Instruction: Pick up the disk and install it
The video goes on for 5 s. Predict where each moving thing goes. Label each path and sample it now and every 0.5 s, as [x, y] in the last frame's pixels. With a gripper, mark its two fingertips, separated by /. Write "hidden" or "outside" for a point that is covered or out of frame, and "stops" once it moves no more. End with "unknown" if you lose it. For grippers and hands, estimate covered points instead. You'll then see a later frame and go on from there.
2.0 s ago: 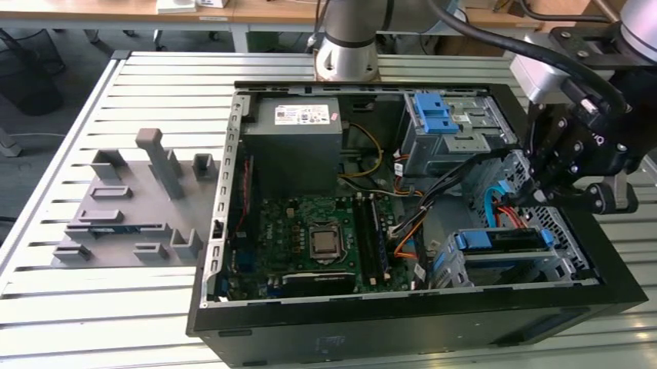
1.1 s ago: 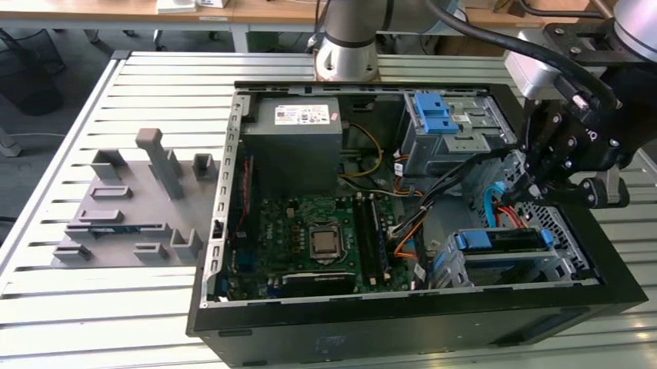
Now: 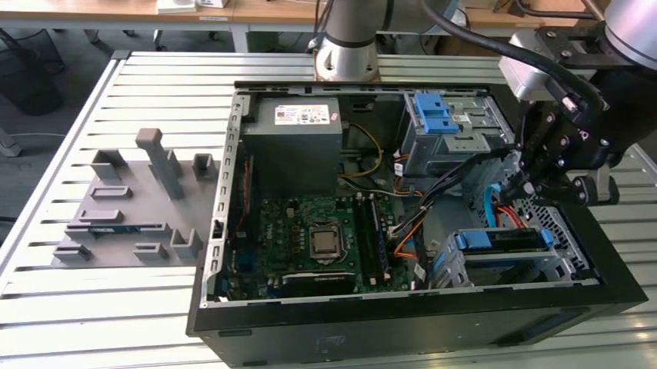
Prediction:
gripper: [517, 192]/[517, 192] [518, 187]/[518, 188] [517, 187]/[518, 188] [515, 190]/[515, 191] [512, 195]/[512, 196] [512, 195]/[512, 196] [515, 190]/[515, 191] [514, 188]/[517, 195] [512, 187]/[518, 199] [511, 189]/[516, 201] [509, 195]/[515, 207]

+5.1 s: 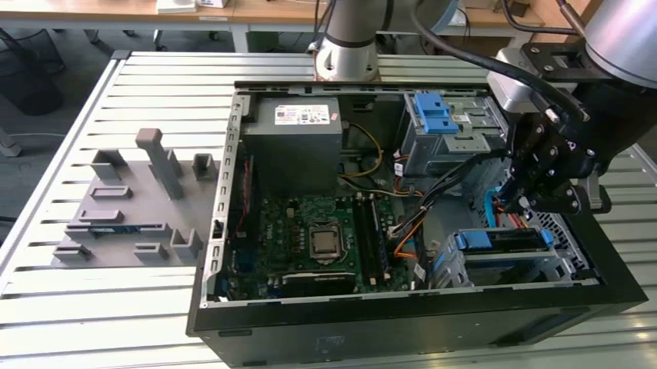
gripper: [509, 196]/[514, 208] [509, 200]/[511, 205] [507, 200]/[509, 204] [507, 205]/[509, 210] [507, 212]/[509, 217] [508, 213]/[510, 218] [508, 221]/[511, 226] [511, 223]/[513, 228] stops

